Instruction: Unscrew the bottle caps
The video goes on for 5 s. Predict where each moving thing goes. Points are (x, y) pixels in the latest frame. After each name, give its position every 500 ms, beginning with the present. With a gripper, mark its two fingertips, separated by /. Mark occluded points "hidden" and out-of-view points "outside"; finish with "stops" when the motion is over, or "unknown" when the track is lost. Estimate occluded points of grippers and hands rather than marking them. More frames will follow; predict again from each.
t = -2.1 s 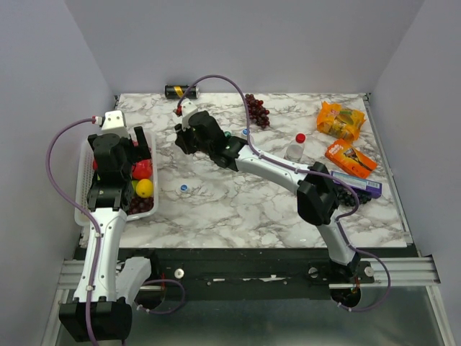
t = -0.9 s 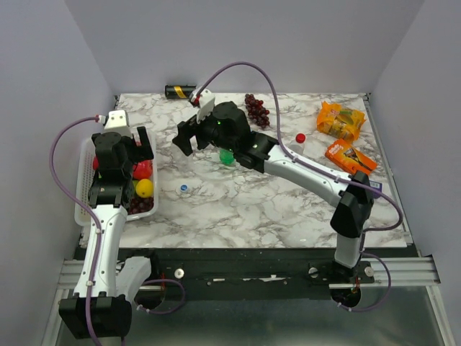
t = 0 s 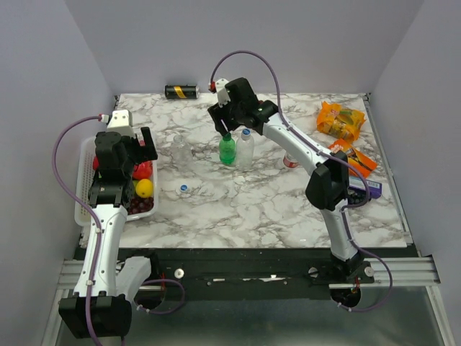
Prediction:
green plastic bottle: (228, 150) (228, 150) (228, 150) (228, 146) (228, 128) (234, 128) (244, 180) (244, 183) stops
green bottle cap: (227, 135) hidden hidden hidden hidden hidden hidden hidden hidden hidden (250, 167)
robot's left gripper: (124, 144)/(151, 141) (124, 144)/(152, 141) (125, 144)/(152, 141) (127, 143)/(154, 141) (145, 136)/(172, 141) (206, 142)/(222, 166) (229, 161)/(241, 188) (237, 177)/(246, 202) (242, 181)/(249, 199) stops
robot's right gripper: (216, 130)/(228, 120) (221, 137)/(230, 127) (222, 139)/(227, 133) (222, 139)/(226, 133) (224, 116)/(230, 110) (235, 110)/(241, 104) (246, 165)/(250, 159) (248, 166)/(252, 160) (245, 170)/(248, 165) (243, 170)/(253, 160) (249, 165)/(259, 159)

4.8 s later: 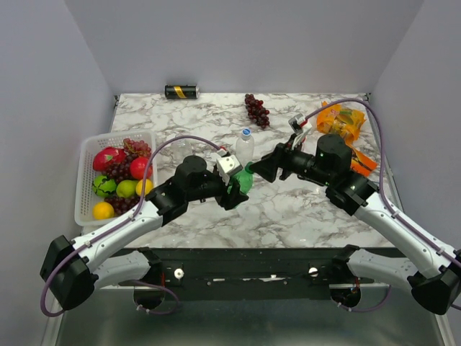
green plastic bottle: (241, 185) (241, 185) (241, 185) (244, 196) (244, 210) (244, 204) (241, 187) (240, 184) (240, 184) (242, 190) (245, 203)
green bottle cap: (250, 167) (249, 167) hidden (252, 178) (254, 191) (255, 187) (250, 171) (249, 168) (249, 168) hidden hidden
robot's left gripper: (240, 183)/(249, 197) (240, 183)/(249, 197) (240, 183)/(249, 197) (244, 190)/(251, 204) (251, 214)/(249, 230) (249, 201)/(251, 218) (237, 183)/(246, 198) (235, 183)/(245, 196) (235, 184)/(245, 197) (238, 188)/(248, 201) (243, 193)/(250, 207)
robot's right gripper: (250, 166)/(261, 158) (245, 164)/(254, 159) (245, 166)/(251, 162) (248, 172)/(251, 168) (252, 198)/(251, 191) (253, 199)/(254, 177) (259, 174)/(268, 164) (247, 175)/(255, 170) (243, 174)/(251, 169) (242, 171)/(249, 168) (243, 175)/(247, 171)

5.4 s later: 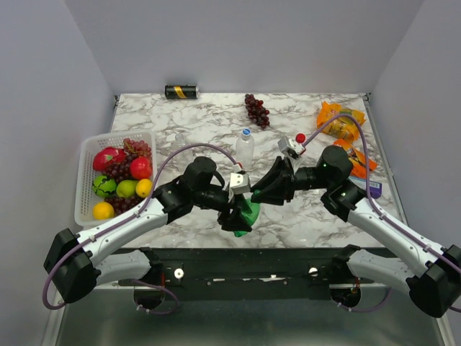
green plastic bottle: (248, 214) (248, 209) (245, 199) (243, 191) (242, 192) (242, 193) (244, 197) (251, 208) (255, 212) (252, 204) (246, 196)
green bottle cap: (256, 194) (259, 192) (256, 183) (254, 175) hidden hidden hidden (260, 188) (266, 194) (264, 186) hidden
robot's left gripper: (253, 213)/(253, 229) (253, 207)/(254, 223) (243, 190)/(251, 206) (238, 188)/(247, 202) (237, 188)/(247, 202) (237, 191)/(246, 205) (237, 193)/(246, 207) (256, 209)/(257, 225) (263, 213)/(261, 229) (254, 203)/(258, 218) (241, 191)/(250, 204)
robot's right gripper: (251, 199)/(250, 191) (256, 202)/(254, 183) (260, 178)/(268, 169) (253, 177)/(261, 171) (248, 180)/(255, 175) (246, 180)/(252, 175) (247, 178)/(251, 175) (259, 192)/(259, 185) (268, 197)/(265, 189) (268, 179)/(272, 163) (261, 173)/(268, 167)

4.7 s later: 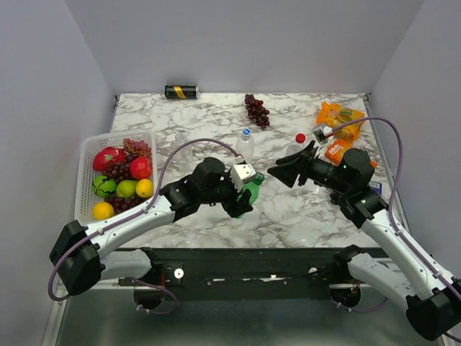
green plastic bottle: (249, 195) (244, 196) (240, 196) (240, 196) (240, 196) (228, 180) (203, 153) (189, 145) (185, 143) (186, 143) (199, 150)
green bottle cap: (259, 178) hidden hidden hidden hidden hidden hidden hidden hidden hidden (211, 192)
robot's left gripper: (246, 194)/(253, 208) (239, 191)/(248, 205) (238, 192)/(247, 205) (238, 192)/(247, 205) (238, 192)/(247, 205) (229, 179)/(240, 191) (194, 150)/(210, 159) (182, 146)/(199, 153) (179, 145)/(196, 152) (180, 146)/(197, 152) (192, 150)/(207, 158)
robot's right gripper: (268, 169)/(276, 161) (255, 177)/(262, 171) (248, 180)/(256, 175) (246, 177)/(252, 173) (251, 169)/(256, 166) (274, 158)/(279, 156) (224, 202)/(230, 198) (209, 192)/(215, 188) (206, 192)/(215, 186) (202, 195)/(218, 185) (216, 196)/(230, 185)

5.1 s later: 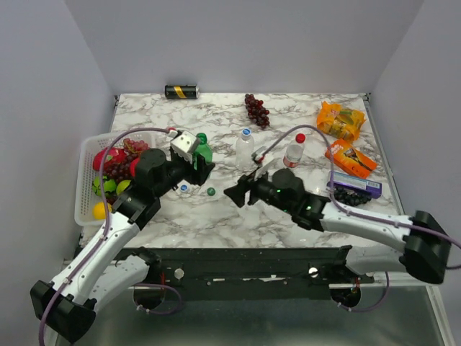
green plastic bottle: (202, 152) (230, 175) (233, 182) (234, 185) (235, 187) (246, 186) (227, 180) (212, 165) (211, 160) stops
robot's left gripper: (200, 153)/(215, 163) (230, 175)/(239, 190) (233, 180)/(242, 196) (235, 182)/(243, 197) (233, 181)/(244, 202) (213, 160)/(229, 180) (148, 138)/(175, 141) stops
robot's right gripper: (225, 189)/(238, 180) (246, 164)/(257, 153) (238, 173)/(248, 163) (236, 176)/(242, 169) (238, 174)/(242, 169) (253, 171)/(259, 166) (223, 173)/(229, 167) (202, 157)/(208, 152) (205, 152)/(211, 147) (202, 150)/(209, 146) (199, 155)/(214, 145)

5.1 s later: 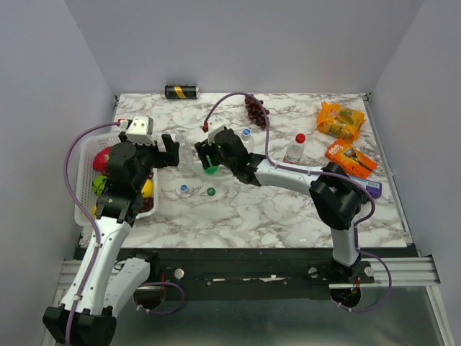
clear plastic bottle: (245, 150) (245, 150) (245, 150) (245, 150) (246, 160) (246, 186) (243, 189) (240, 193) (238, 192) (237, 196) (236, 201)
blue and white bottle cap: (246, 133) hidden (246, 133) hidden hidden hidden hidden (251, 170) (250, 167) (248, 170) (248, 173)
robot's left gripper: (151, 140)/(177, 142) (151, 141)/(177, 143) (156, 141)/(182, 145) (160, 141)/(185, 146) (180, 145)/(203, 155) (227, 168)/(240, 190) (238, 181)/(249, 204) (245, 190)/(251, 202) (242, 187)/(248, 199) (241, 186)/(248, 199) (244, 199)/(248, 212)
robot's right gripper: (199, 155)/(215, 145) (203, 153)/(221, 140) (235, 130)/(252, 123) (239, 136)/(251, 131) (245, 139)/(252, 136) (250, 163)/(255, 159) (246, 176)/(249, 172) (243, 178)/(247, 173) (244, 172)/(252, 164) (246, 169)/(249, 166) (246, 181)/(247, 176)

